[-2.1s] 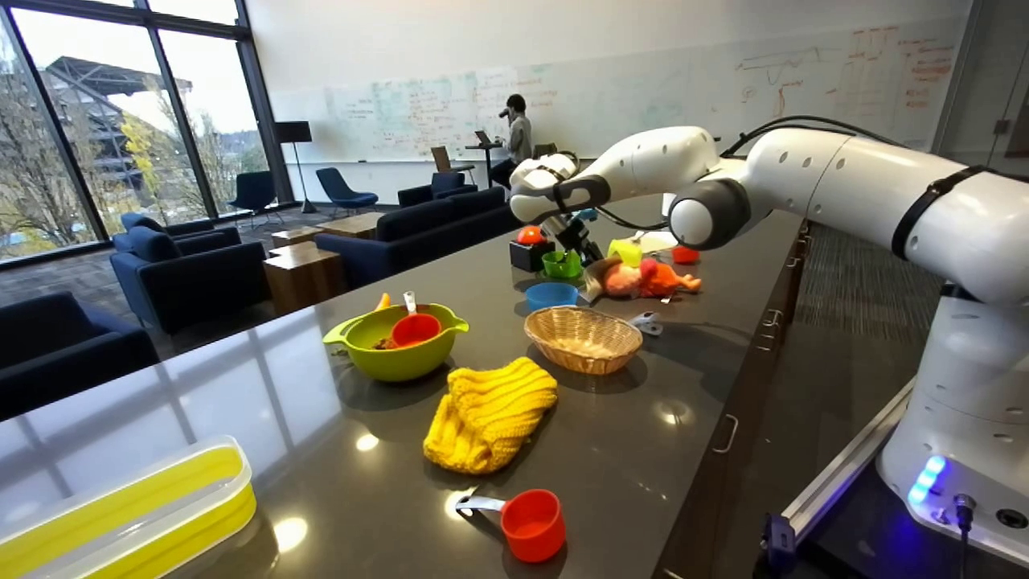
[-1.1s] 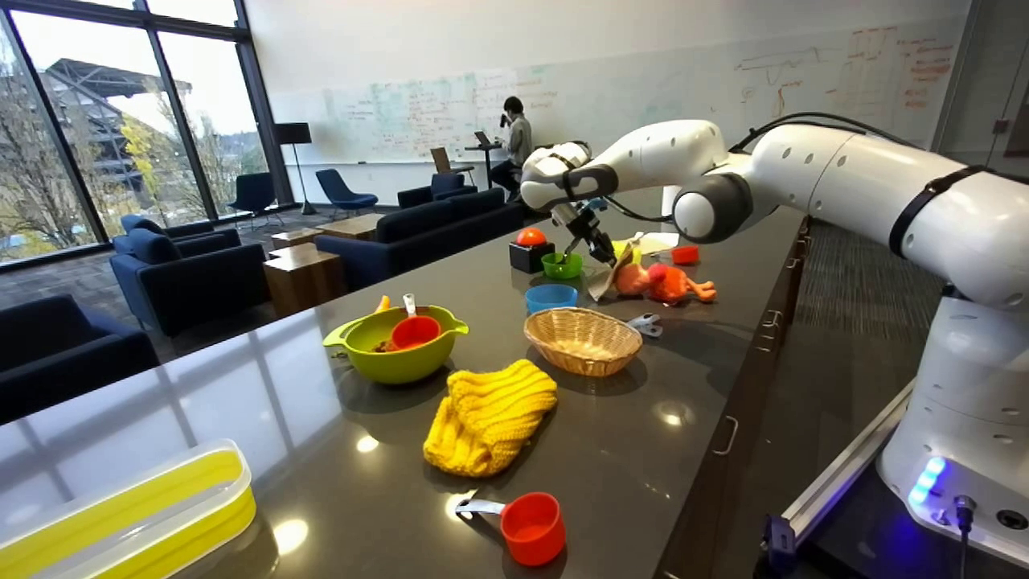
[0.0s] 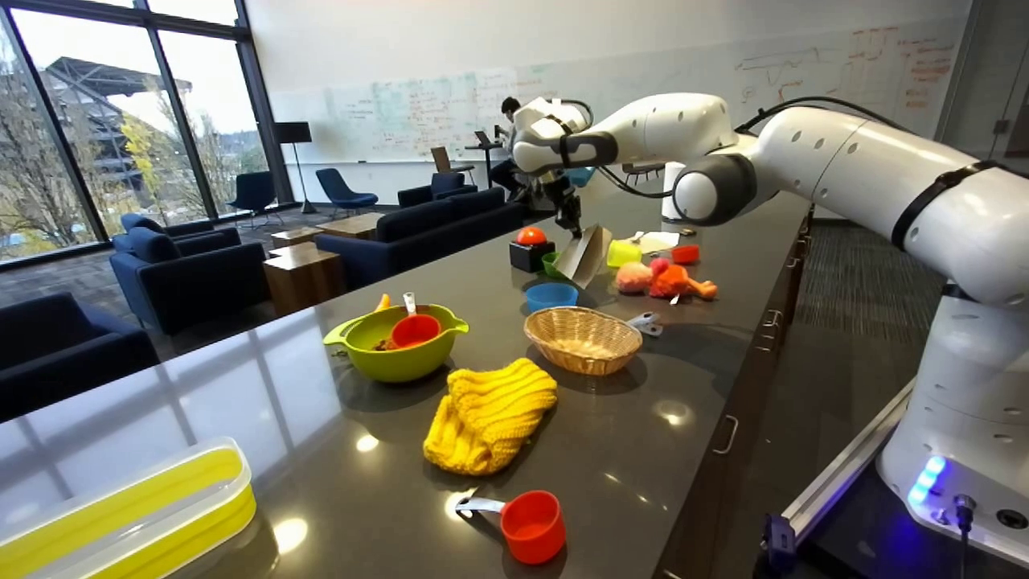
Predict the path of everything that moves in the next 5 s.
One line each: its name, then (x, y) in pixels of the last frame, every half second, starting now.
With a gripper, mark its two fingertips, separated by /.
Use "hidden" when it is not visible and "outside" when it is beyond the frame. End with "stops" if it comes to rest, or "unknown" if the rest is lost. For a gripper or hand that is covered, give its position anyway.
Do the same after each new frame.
brown paper bag: (584, 256) (577, 233) (561, 207) (518, 204) (488, 208) (485, 220) (487, 226) (486, 235) (482, 252) (477, 271) (470, 291)
gripper: (579, 237)/(579, 237) (581, 217)/(581, 218) (562, 188)/(562, 188) (527, 179)/(527, 180) (480, 178)/(479, 178) (480, 199)/(479, 199) (483, 201)/(483, 202) (483, 201)/(483, 202) (483, 202)/(482, 203) (484, 198)/(476, 213) (514, 161)/(502, 183)

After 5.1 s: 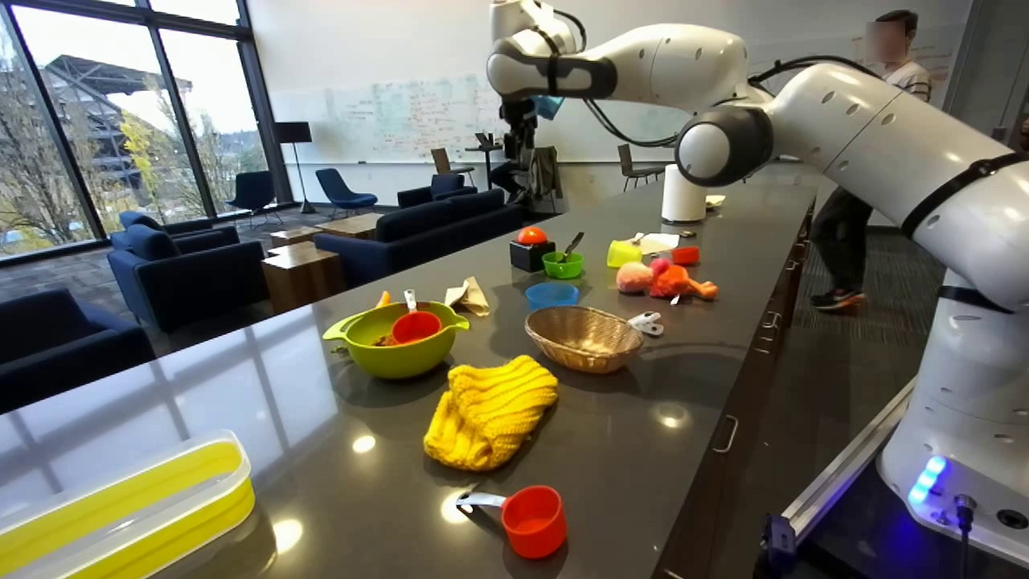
gripper: (529, 150)/(517, 169) (554, 137)/(548, 150) (561, 70)/(562, 85) (593, 16)/(592, 33) (589, 96)/(594, 102) (601, 132)/(607, 141) (576, 133)/(583, 143) (588, 155)/(606, 154) (616, 160)/(645, 149) (646, 170)/(678, 150) (626, 149)/(663, 130)

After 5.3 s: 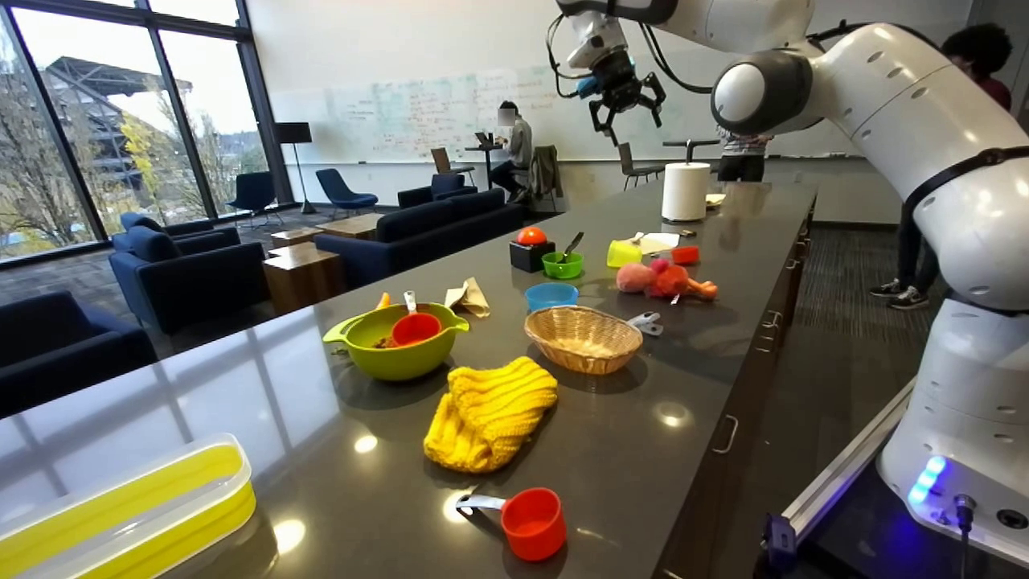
gripper: (619, 146)/(659, 128) (607, 150)/(646, 135) (566, 115)/(607, 115) (568, 74)/(605, 89) (569, 62)/(601, 88) (589, 1)/(604, 55) outside/(619, 45) outside/(638, 48) (632, 2)/(633, 71) (624, 51)/(638, 97) (630, 101)/(651, 119)

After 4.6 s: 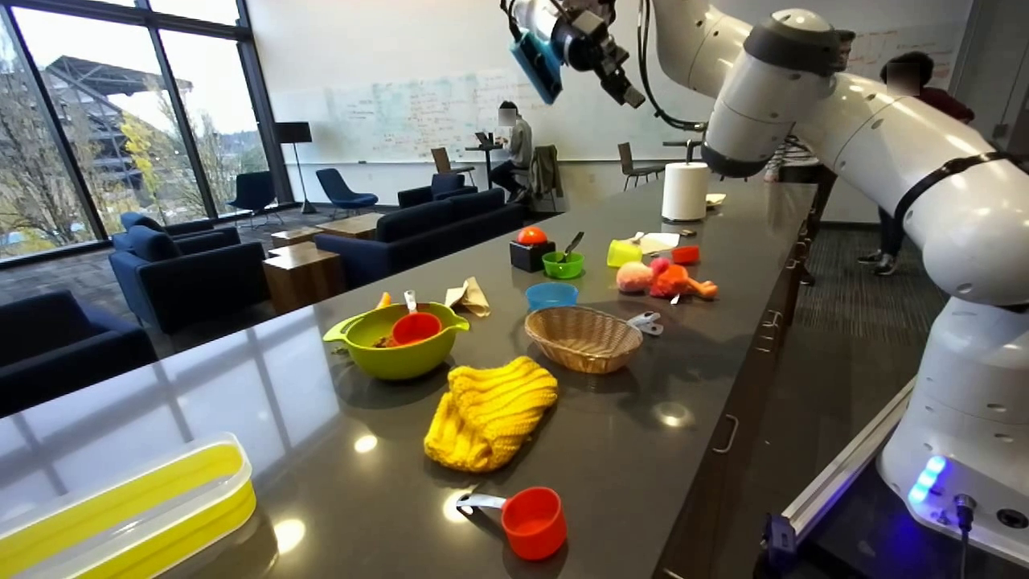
gripper: (625, 63)/(641, 104) (632, 110)/(654, 123) (651, 147)/(680, 140) (664, 151)/(698, 135) (617, 153)/(658, 148) (580, 144)/(625, 142) (583, 235)/(617, 216) (615, 258)/(644, 232) (573, 256)/(608, 244) (570, 250)/(602, 239) (604, 299)/(631, 279)

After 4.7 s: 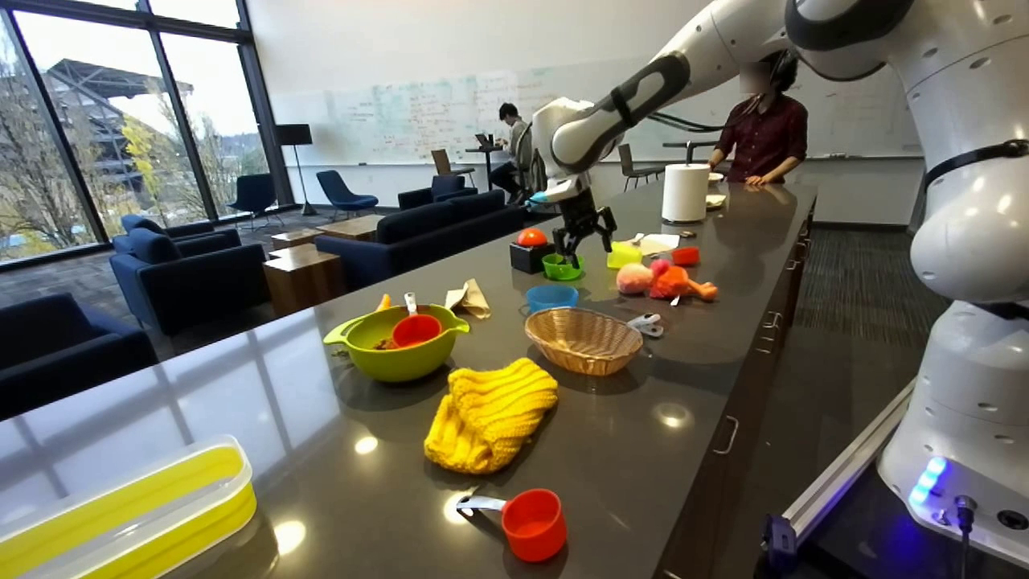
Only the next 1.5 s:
gripper: (577, 266)/(607, 251) (617, 298)/(643, 279) (595, 262)/(626, 256) (551, 261)/(583, 263)

